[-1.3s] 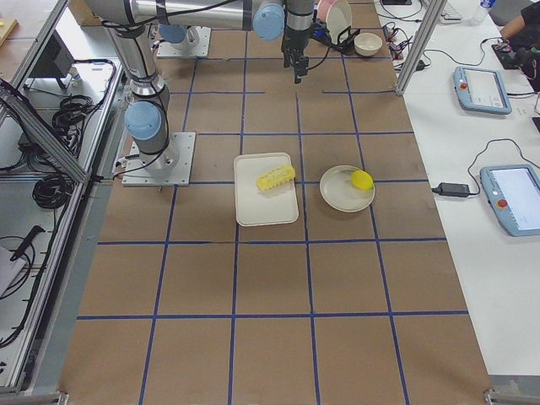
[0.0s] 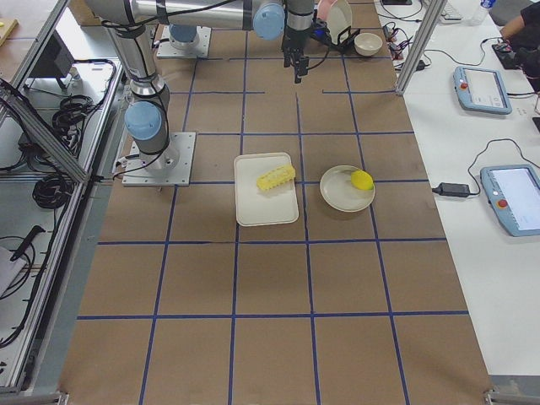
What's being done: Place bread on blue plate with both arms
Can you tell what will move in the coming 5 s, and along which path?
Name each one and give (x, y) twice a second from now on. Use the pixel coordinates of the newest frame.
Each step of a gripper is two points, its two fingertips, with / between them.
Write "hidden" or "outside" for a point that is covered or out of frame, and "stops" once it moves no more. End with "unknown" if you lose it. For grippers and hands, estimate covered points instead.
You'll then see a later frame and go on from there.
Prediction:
yellow bread: (276, 177) (276, 177) (276, 177) (276, 177) (276, 177) (275, 177) (275, 178) (274, 178) (274, 166) (275, 142) (277, 117)
blue plate: hidden hidden hidden hidden (305, 15) (301, 14) (295, 11) (289, 7) (287, 16) (291, 36) (294, 56)
left gripper: (298, 83)/(296, 75) (296, 88)/(295, 80) (294, 100)/(293, 91) (293, 126)/(291, 118) (292, 152)/(289, 145) (291, 167)/(287, 160) (289, 171)/(286, 165) (286, 176)/(284, 170) (286, 166)/(284, 161) (287, 142)/(286, 137) (288, 118)/(288, 113)

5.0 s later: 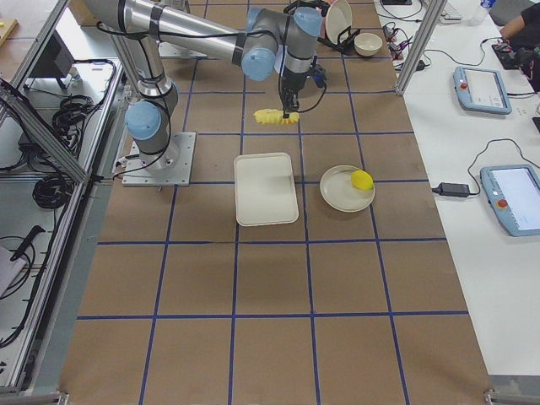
yellow bread: (277, 116) (279, 101) (282, 86) (294, 84) (303, 84) (307, 88) (308, 90) stops
blue plate: (294, 57) (299, 73) (305, 89) stops
left gripper: (288, 117)/(288, 112) (290, 101)/(290, 96) (292, 86)/(293, 80) (304, 83)/(303, 78) (312, 84)/(311, 79) (316, 87)/(314, 82) (319, 88)/(316, 82) (321, 88)/(317, 82) (314, 94)/(311, 86) (305, 100)/(303, 92) (298, 95)/(297, 86)

